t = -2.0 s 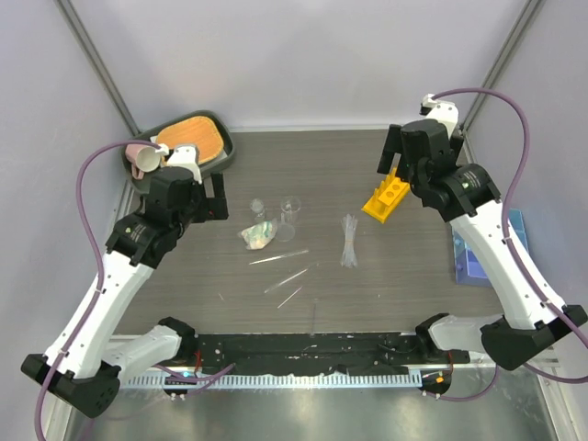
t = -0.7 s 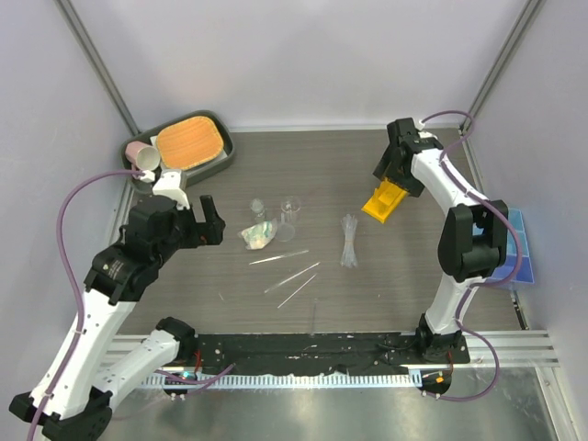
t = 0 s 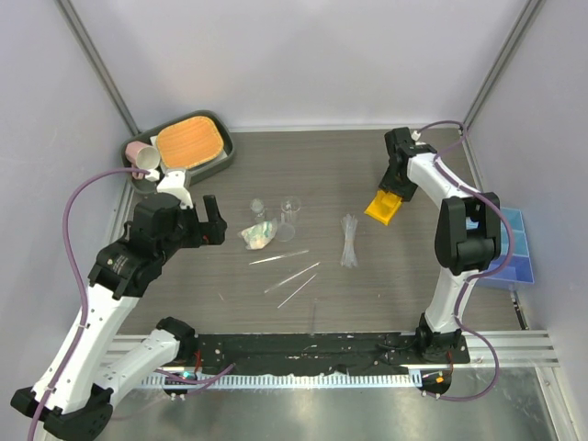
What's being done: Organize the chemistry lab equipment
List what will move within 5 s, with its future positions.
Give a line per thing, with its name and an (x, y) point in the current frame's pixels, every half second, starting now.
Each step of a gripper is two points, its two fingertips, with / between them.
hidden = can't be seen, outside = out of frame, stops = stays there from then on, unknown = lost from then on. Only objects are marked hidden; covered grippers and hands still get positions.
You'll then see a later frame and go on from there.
yellow test tube rack: (392, 193) (393, 191) (368, 188) (358, 180) (356, 186) (351, 206) (346, 211) (347, 207) stops
bundle of plastic pipettes: (349, 241) (349, 241) (348, 242) (347, 242) (347, 242) (342, 243) stops
robot's left gripper: (188, 225)/(224, 223) (193, 226)/(228, 224) (193, 226)/(228, 225) (202, 225)/(236, 225) (202, 221)/(237, 222) (200, 222)/(235, 222) (198, 225)/(233, 224) (203, 226)/(238, 227) (235, 239)/(268, 249) (255, 246)/(281, 264) (257, 248)/(282, 263)
robot's right gripper: (390, 193)/(403, 200) (393, 192)/(406, 195) (368, 193)/(381, 192) (363, 189)/(375, 184) (365, 192)/(376, 186) (362, 215)/(374, 208) (361, 222)/(376, 212) (355, 209)/(383, 196) (361, 208)/(396, 202) (355, 229)/(389, 221) (353, 236)/(385, 226)

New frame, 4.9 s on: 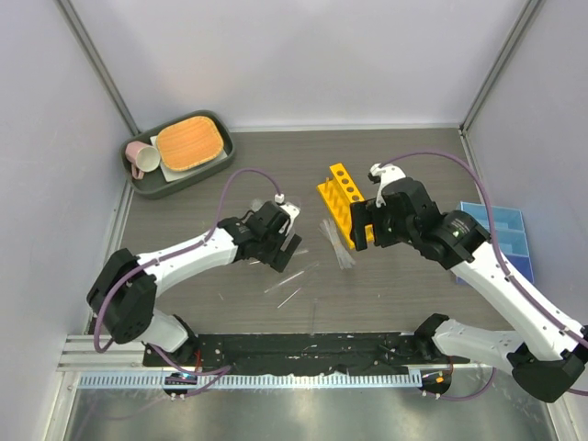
clear glass test tube: (278, 257) (279, 257) (279, 257) (279, 257) (278, 256) (289, 251) (300, 235) (298, 244) (303, 262) (305, 259) (306, 256)
robot's left gripper: (257, 247)/(282, 263) (257, 254)/(280, 268) (262, 258)/(279, 269) (269, 261)/(278, 266) (271, 263)/(275, 265) (283, 256)/(288, 260) (291, 238)/(295, 242) (292, 256)/(294, 260) (298, 266)/(299, 271) stops
robot's right gripper: (352, 235)/(385, 226) (351, 239)/(382, 228) (351, 241)/(383, 230) (352, 242)/(384, 231) (352, 242)/(384, 231) (353, 240)/(385, 230) (349, 227)/(381, 221) (320, 232)/(338, 220) (308, 234)/(323, 223) (313, 231)/(319, 226) (316, 229)/(320, 226)

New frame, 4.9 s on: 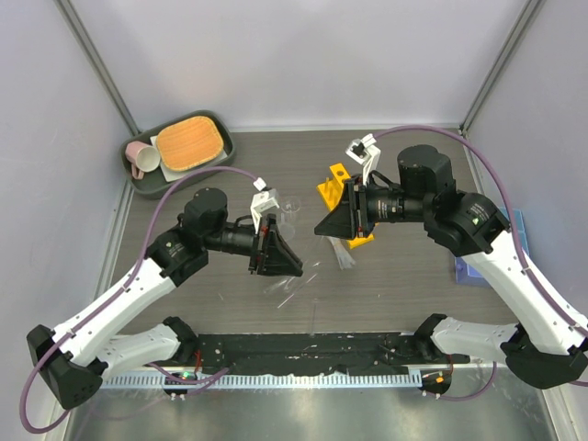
clear glass test tube: (305, 259) (313, 233) (328, 190) (343, 152) (346, 149) (344, 160) (342, 170) stops
robot's left gripper: (301, 266)/(301, 270) (279, 227)/(296, 249) (232, 224)/(263, 235) (224, 236)/(255, 247) (215, 237)/(248, 245) (214, 238)/(247, 246) (212, 239)/(245, 246) (212, 239)/(245, 247) (214, 242)/(247, 250) stops
robot's right gripper: (316, 229)/(320, 226) (320, 220)/(325, 217) (328, 171)/(336, 170) (352, 125)/(359, 125) (345, 132)/(352, 132) (344, 142)/(350, 141) (339, 153)/(345, 153) (332, 159)/(347, 158) (330, 164)/(353, 161) (336, 135)/(360, 132) (335, 150)/(353, 148)

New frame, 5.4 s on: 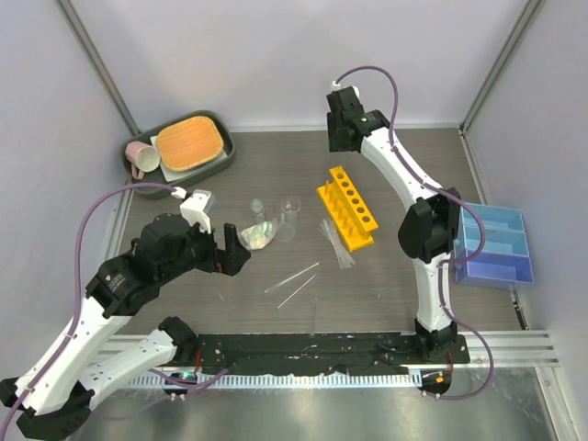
yellow test tube rack: (347, 209) (348, 210) (350, 214) (352, 225) stops
clear glass test tube: (341, 171) (342, 169) (344, 174) (344, 185) stops
robot's left gripper: (217, 245)/(249, 253) (217, 246)/(249, 254) (214, 247)/(246, 255) (212, 249)/(244, 256) (211, 248)/(243, 256) (211, 249)/(243, 256) (211, 249)/(243, 256) (211, 249)/(243, 257) (226, 253)/(258, 263) (247, 250)/(272, 271) (260, 263)/(281, 285)
robot's right gripper: (336, 147)/(350, 146) (338, 150)/(344, 149) (341, 156)/(348, 155) (344, 165)/(351, 164) (342, 169)/(349, 168) (342, 174)/(348, 173) (336, 176)/(352, 173) (333, 182)/(354, 178) (332, 222)/(353, 214) (335, 245)/(356, 236) (341, 248)/(361, 238)

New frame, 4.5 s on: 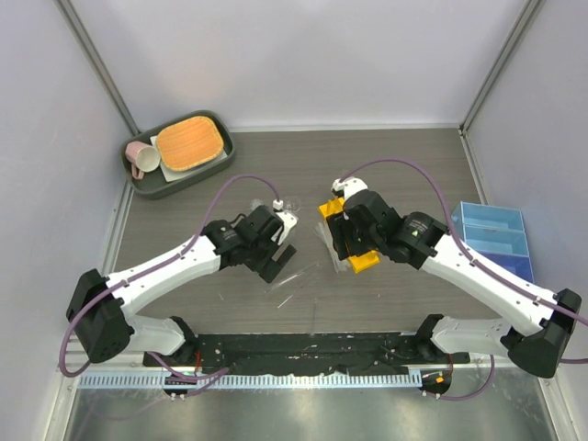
clear glass test tube: (291, 278) (291, 278) (291, 278) (291, 278) (292, 278) (289, 278) (291, 264) (294, 260) (294, 269) stops
robot's left gripper: (248, 251)/(273, 272) (261, 264)/(282, 285) (266, 271)/(284, 287) (268, 277)/(282, 289) (277, 284)/(282, 289) (277, 285)/(281, 288) (276, 273)/(280, 277) (284, 271)/(288, 276) (285, 288)/(287, 294) stops
robot's right gripper: (336, 246)/(356, 237) (341, 248)/(361, 238) (341, 254)/(360, 244) (340, 254)/(360, 244) (341, 255)/(361, 245) (341, 255)/(361, 245) (341, 241)/(362, 231) (348, 233)/(366, 220) (321, 245)/(334, 233) (310, 246)/(321, 235) (306, 248)/(314, 240)

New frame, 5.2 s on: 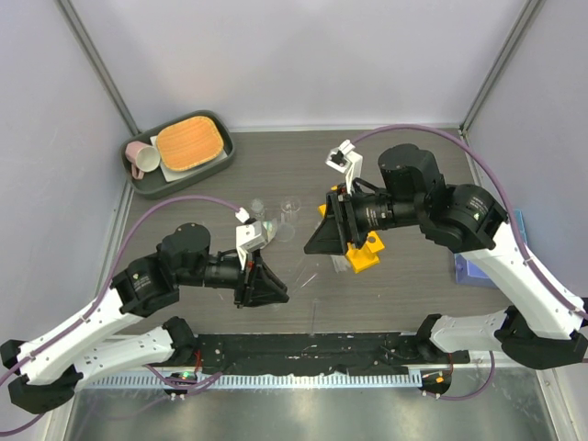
clear glass test tube: (294, 274) (295, 273) (312, 236) (359, 182) (359, 181) (353, 180) (353, 186) (351, 192) (351, 196) (349, 198) (345, 199)
robot's left gripper: (286, 292)/(287, 298) (282, 278)/(289, 306) (249, 245)/(274, 269) (233, 253)/(261, 273) (227, 259)/(255, 276) stops
robot's right gripper: (305, 248)/(312, 242) (306, 247)/(309, 244) (317, 217)/(323, 214) (363, 165)/(371, 164) (361, 161)/(369, 160) (355, 158)/(362, 158) (354, 168)/(361, 168) (352, 178)/(359, 178) (351, 182)/(358, 182) (349, 184)/(355, 184) (344, 186)/(351, 185)

